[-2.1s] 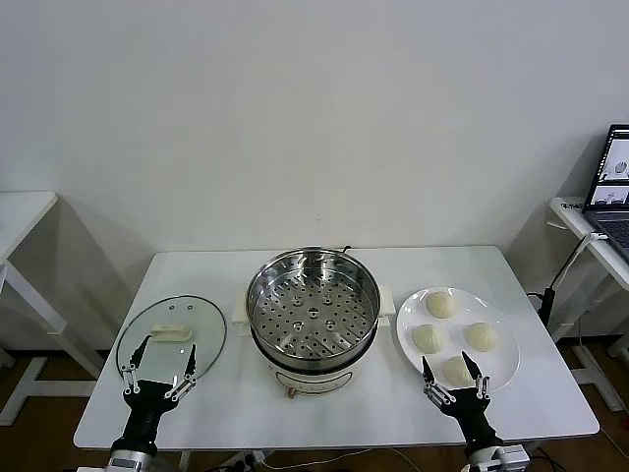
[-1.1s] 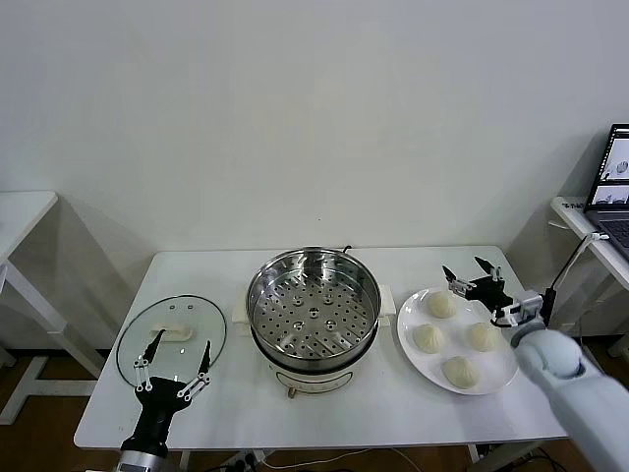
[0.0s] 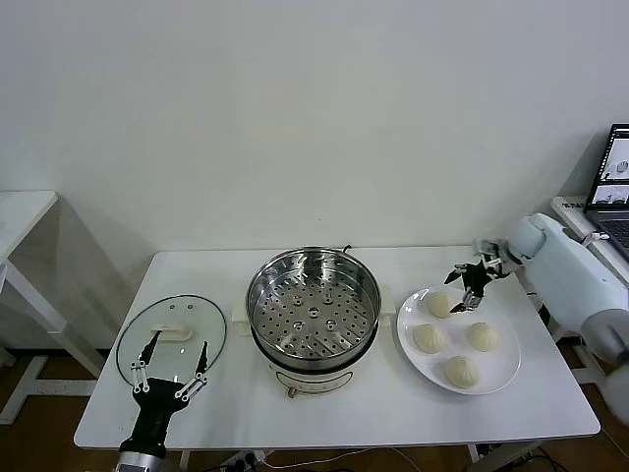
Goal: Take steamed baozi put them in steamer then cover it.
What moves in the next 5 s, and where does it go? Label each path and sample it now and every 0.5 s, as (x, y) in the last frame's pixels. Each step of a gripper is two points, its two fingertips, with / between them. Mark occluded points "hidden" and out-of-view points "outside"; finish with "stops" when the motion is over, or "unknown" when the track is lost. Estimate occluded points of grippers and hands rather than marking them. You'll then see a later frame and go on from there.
white baozi: (441, 304) (440, 305) (439, 293) (406, 286) (365, 281) (324, 275) (313, 282) stops
robot's right gripper: (450, 286)/(456, 315) (446, 294)/(453, 318) (440, 275)/(451, 298) (380, 228)/(402, 246) (330, 254)/(360, 263) (309, 273)/(340, 278) (296, 278)/(330, 283) (317, 251)/(352, 265) (415, 257)/(437, 287) (442, 298)/(457, 329) (433, 318)/(445, 350)

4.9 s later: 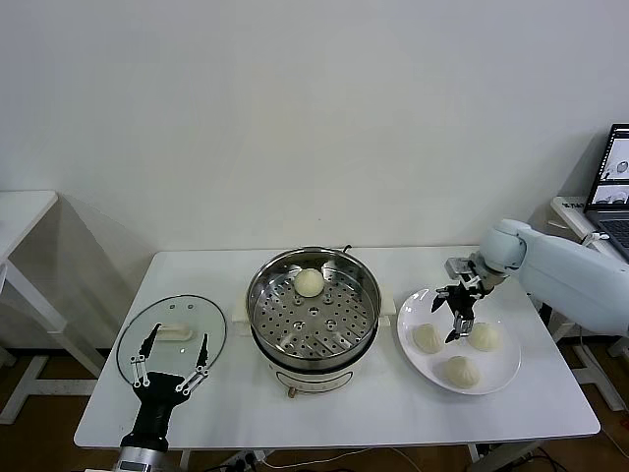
white baozi: (429, 338) (429, 338) (429, 327) (409, 305) (351, 286) (315, 288) (292, 305) (279, 315) stops
robot's right gripper: (435, 315)/(448, 347) (425, 323)/(437, 355) (428, 320)/(438, 344) (411, 265)/(424, 288) (334, 265)/(350, 289) (292, 291)/(306, 315) (277, 303)/(289, 328) (270, 296)/(287, 329) (328, 260)/(349, 294) (434, 288)/(454, 322) (451, 337)/(471, 372)

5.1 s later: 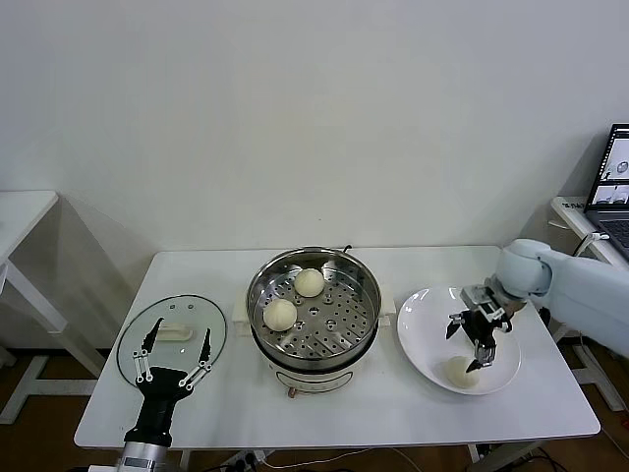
white baozi: (461, 371) (461, 371) (461, 368) (452, 343) (406, 290) (341, 296) (325, 325) (322, 336) stops
robot's right gripper: (452, 342)/(472, 377) (457, 354)/(476, 388) (458, 358)/(474, 387) (448, 326)/(465, 352) (381, 266)/(409, 285) (324, 301)/(357, 304) (310, 332)/(340, 326) (309, 343)/(341, 334) (306, 324)/(346, 321) (373, 256)/(402, 285) (460, 280)/(477, 313)

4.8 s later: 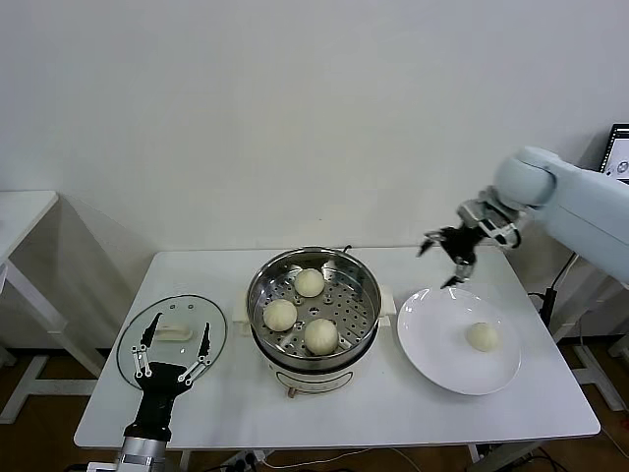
white baozi: (483, 336) (483, 336) (483, 336) (476, 320) (469, 304) (432, 276) (372, 278) (352, 289) (350, 294) (349, 300) (348, 302)
robot's left gripper: (158, 314)/(208, 324) (156, 316)/(206, 325) (153, 317)/(204, 327) (151, 317)/(201, 327) (156, 316)/(206, 326) (155, 315)/(206, 325) (155, 313)/(206, 323) (151, 313)/(202, 322) (150, 313)/(201, 322) (150, 313)/(201, 322) (142, 306)/(194, 316)
robot's right gripper: (436, 263)/(456, 296) (477, 301)/(490, 333) (483, 319)/(494, 351) (485, 323)/(494, 350) (477, 305)/(487, 328) (420, 258)/(434, 282) (365, 269)/(381, 292) (348, 282)/(363, 304) (347, 289)/(362, 311) (343, 284)/(363, 314) (323, 255)/(338, 291)

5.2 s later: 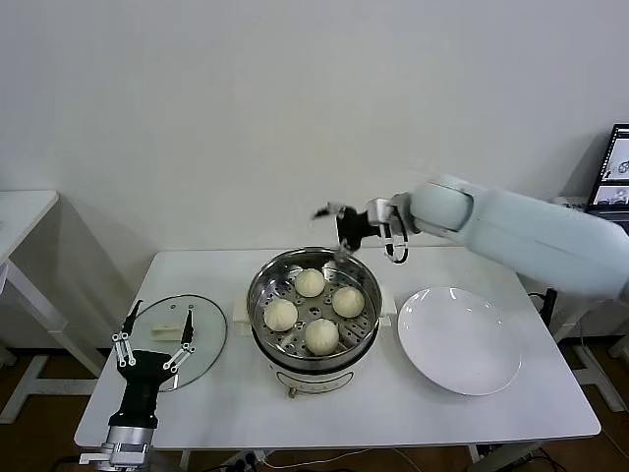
glass lid with white handle: (172, 342) (172, 342) (172, 342) (172, 342) (172, 342) (172, 342) (173, 341) (174, 339) (173, 338) (160, 326) (190, 304)
robot's left gripper: (138, 302)/(191, 311) (132, 296)/(183, 308) (142, 307)/(174, 327) (155, 327)/(172, 347) (154, 318)/(167, 339) (157, 309)/(169, 330) (160, 304)/(172, 324) (163, 303)/(174, 323) (169, 307)/(173, 315) (160, 304)/(162, 307) (141, 255)/(144, 258)
robot's right gripper: (315, 214)/(317, 254) (395, 147)/(361, 174) (468, 225)/(428, 232) (474, 284)/(435, 285) (468, 303)/(430, 304) (469, 308)/(431, 309) (471, 311)/(432, 311) (470, 312)/(431, 313) (473, 310)/(434, 309) (473, 308)/(434, 307) (476, 305)/(436, 303)

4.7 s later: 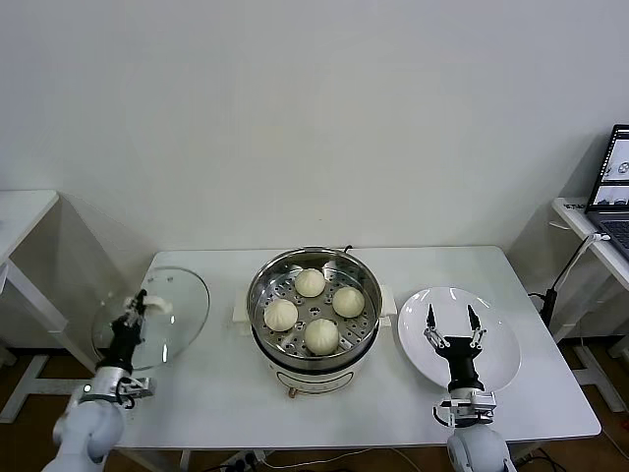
glass lid with white handle: (151, 318) (216, 294) (274, 285) (307, 294) (316, 298) stops
robot's left gripper: (145, 290)/(148, 292) (173, 238)/(176, 241) (271, 248)/(273, 252) (301, 254)/(302, 258) (313, 260)/(314, 264) (316, 263)/(316, 267) (314, 264)/(314, 268) (312, 263)/(312, 273) (308, 259)/(312, 286) (252, 255)/(274, 283) (178, 269)/(222, 286)
robot's right gripper: (472, 307)/(433, 306) (479, 305)/(439, 304) (485, 307)/(445, 304) (484, 307)/(445, 304) (485, 307)/(445, 304) (485, 305)/(446, 303) (485, 306)/(445, 303) (484, 305)/(445, 302) (481, 301)/(442, 298) (482, 303)/(443, 300) (482, 310)/(444, 305)

